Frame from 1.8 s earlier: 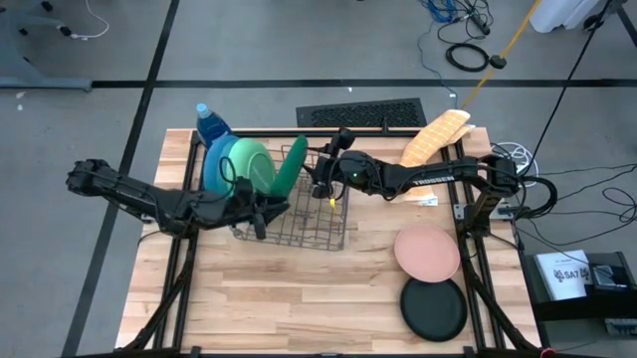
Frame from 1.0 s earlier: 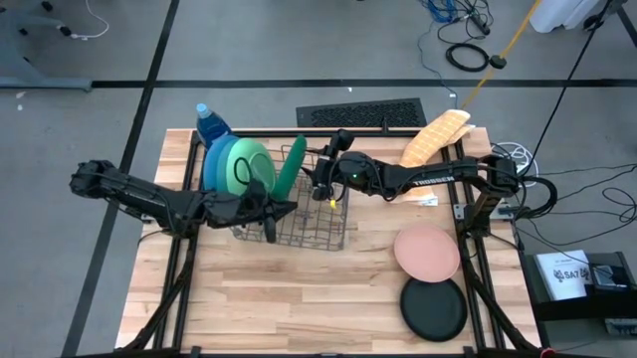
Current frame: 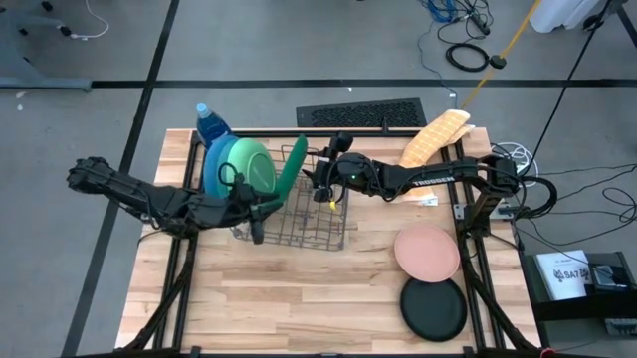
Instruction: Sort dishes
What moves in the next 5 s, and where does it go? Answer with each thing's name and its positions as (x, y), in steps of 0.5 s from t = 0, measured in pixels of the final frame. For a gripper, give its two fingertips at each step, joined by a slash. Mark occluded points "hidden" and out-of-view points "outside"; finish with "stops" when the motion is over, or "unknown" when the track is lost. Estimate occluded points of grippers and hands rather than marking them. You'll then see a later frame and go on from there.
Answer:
dark green plate: (287, 172) (287, 172) (286, 170) (286, 169) (283, 171) (276, 174) (274, 175) (285, 176) (268, 176) (256, 177) (257, 177)
robot's left gripper: (281, 196)/(284, 204) (275, 188)/(279, 196) (279, 192)/(283, 197) (287, 192)/(287, 192) (287, 205)/(287, 205) (276, 201)/(276, 201) (272, 203)/(272, 203) (271, 201)/(273, 205) (273, 201)/(275, 206) (261, 195)/(261, 201) (259, 212)/(258, 218)
robot's right gripper: (303, 168)/(308, 153) (303, 169)/(308, 153) (303, 169)/(308, 153) (301, 175)/(306, 160) (300, 180)/(304, 164) (300, 181)/(304, 165) (300, 181)/(304, 165) (299, 189)/(302, 173) (286, 183)/(288, 168) (282, 185)/(283, 169) (323, 221)/(321, 204)

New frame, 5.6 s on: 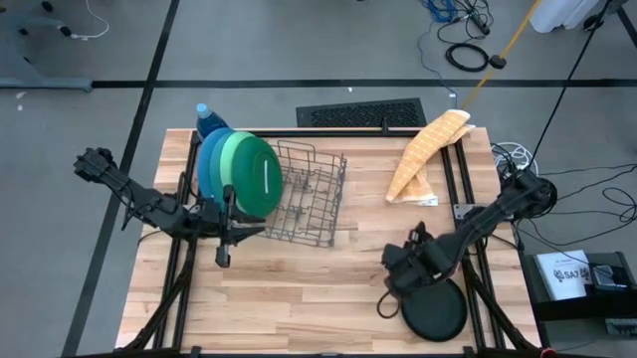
pink plate: (427, 253) (427, 253) (425, 252) (411, 250) (356, 240) (331, 241) (323, 231) (308, 210) (292, 183) stops
robot's left gripper: (266, 222)/(265, 229) (266, 220)/(265, 228) (265, 219)/(265, 226) (266, 219)/(265, 226) (278, 228)/(277, 235) (288, 229)/(285, 244) (300, 240)/(299, 247) (297, 229)/(297, 231) (282, 194)/(282, 194) (297, 192)/(297, 193) (293, 189)/(293, 190)
robot's right gripper: (397, 272)/(402, 257) (405, 278)/(411, 264) (407, 273)/(409, 269) (406, 271)/(406, 270) (379, 266)/(379, 265) (359, 261)/(359, 261) (349, 255)/(349, 255) (360, 226)/(356, 209) (378, 221)/(373, 202) (377, 237)/(371, 218) (381, 245)/(375, 225)

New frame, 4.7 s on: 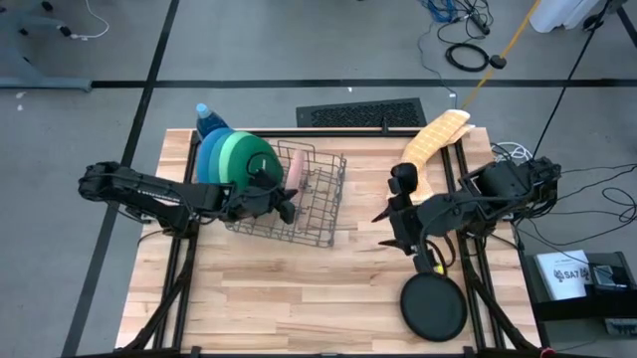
black plate: (434, 307) (434, 307) (434, 307) (434, 307) (434, 307) (434, 307) (434, 307) (434, 307) (434, 307) (433, 295) (400, 284)
robot's left gripper: (296, 190)/(297, 190) (293, 189)/(293, 190) (291, 191)/(297, 194) (288, 187)/(294, 191) (285, 180)/(290, 185) (283, 168)/(288, 173) (282, 187)/(284, 196) (288, 209)/(290, 219) stops
robot's right gripper: (379, 242)/(373, 222) (381, 246)/(375, 226) (381, 246)/(375, 226) (381, 246)/(375, 226) (376, 250)/(371, 231) (373, 265)/(367, 246) (374, 283)/(371, 265) (394, 318)/(398, 303) (400, 320)/(408, 308) (405, 314)/(410, 307) (403, 303)/(403, 303)

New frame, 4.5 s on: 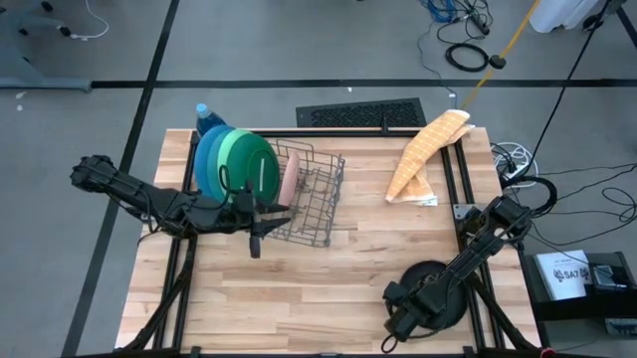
pink plate: (289, 181) (289, 181) (289, 181) (289, 181) (289, 181) (289, 181) (288, 181) (288, 181) (276, 182) stops
black plate: (433, 295) (400, 284) (371, 274) (357, 274) (343, 273) (328, 264) (310, 222) (293, 180) (282, 172) (296, 183) (300, 184)
robot's left gripper: (290, 209)/(291, 219) (290, 208)/(291, 218) (300, 222)/(300, 233) (307, 244)/(300, 260) (315, 255)/(309, 269) (304, 270)/(304, 271) (283, 258)/(283, 258) (285, 198)/(285, 199) (282, 183)/(282, 183) (295, 195)/(295, 195) (302, 193)/(302, 193)
robot's right gripper: (405, 314)/(410, 307) (403, 303)/(403, 303) (390, 301)/(390, 301) (379, 301)/(379, 301) (370, 289)/(370, 289) (360, 279)/(357, 274) (371, 253)/(364, 232) (379, 231)/(377, 209) (372, 243)/(369, 222) (371, 244)/(368, 222) (377, 255)/(372, 234)

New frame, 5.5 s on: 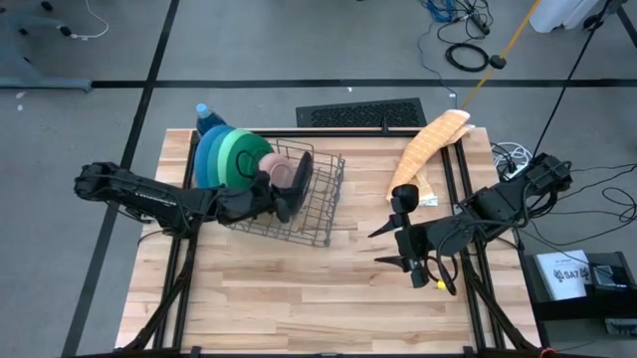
black plate: (301, 184) (299, 183) (297, 182) (295, 181) (290, 182) (283, 183) stops
robot's left gripper: (302, 190)/(302, 190) (297, 189)/(297, 189) (294, 188)/(297, 191) (292, 181)/(299, 187) (285, 172)/(293, 178) (282, 162)/(291, 168) (284, 168)/(290, 180) (247, 198)/(247, 198) (237, 261)/(237, 261) (236, 257)/(236, 257) (231, 255)/(231, 255)
robot's right gripper: (375, 259)/(370, 238) (375, 259)/(370, 238) (374, 259)/(369, 238) (374, 259)/(369, 238) (373, 260)/(368, 238) (359, 262)/(354, 241) (338, 251)/(337, 233) (370, 226)/(370, 225) (404, 217)/(404, 217) (415, 215)/(415, 215) (408, 216)/(408, 216)

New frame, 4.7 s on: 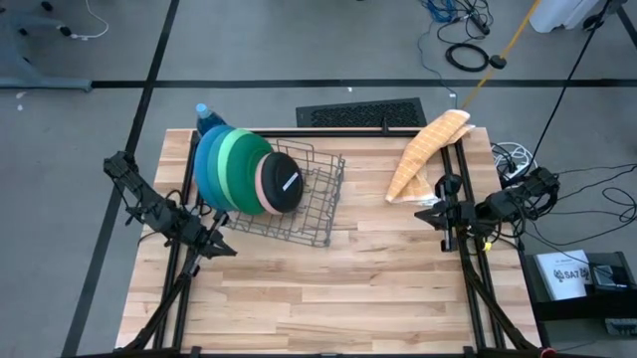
dark green plate: (252, 174) (252, 174) (252, 174) (259, 177) (268, 180) (278, 184) (313, 196) (310, 196) (302, 194) stops
pink plate: (276, 183) (276, 183) (276, 183) (283, 186) (292, 189) (302, 193) (336, 203) (334, 203) (325, 200) stops
black plate: (282, 183) (282, 183) (282, 183) (290, 186) (299, 190) (310, 194) (344, 203) (342, 202) (333, 200) stops
wire dish rack: (282, 193) (282, 193) (282, 193) (289, 195) (297, 198) (307, 201) (342, 210) (340, 209) (332, 206) stops
light green plate: (242, 170) (242, 170) (242, 170) (249, 173) (258, 177) (268, 181) (302, 194) (299, 194) (291, 192) stops
teal plate: (232, 171) (232, 171) (232, 171) (239, 174) (248, 177) (258, 181) (292, 194) (289, 194) (281, 193) stops
blue plate: (220, 168) (220, 168) (220, 168) (228, 171) (237, 175) (247, 179) (281, 194) (278, 194) (270, 192) stops
robot's left gripper: (235, 256)/(235, 256) (230, 254)/(230, 254) (231, 252)/(231, 252) (231, 251)/(231, 251) (231, 250)/(231, 250) (232, 249)/(232, 249) (239, 241)/(239, 241) (244, 233)/(244, 233) (249, 225)/(249, 225) (255, 213)/(255, 213) (255, 210)/(255, 210)
robot's right gripper: (415, 215)/(415, 215) (394, 214)/(394, 214) (343, 216)/(347, 204) (330, 210)/(332, 203) (331, 206)/(331, 205) (362, 218)/(362, 218) (399, 225)/(399, 223) (392, 223)/(393, 210) (391, 212)/(393, 199) (392, 215)/(393, 202) (388, 205)/(389, 201)

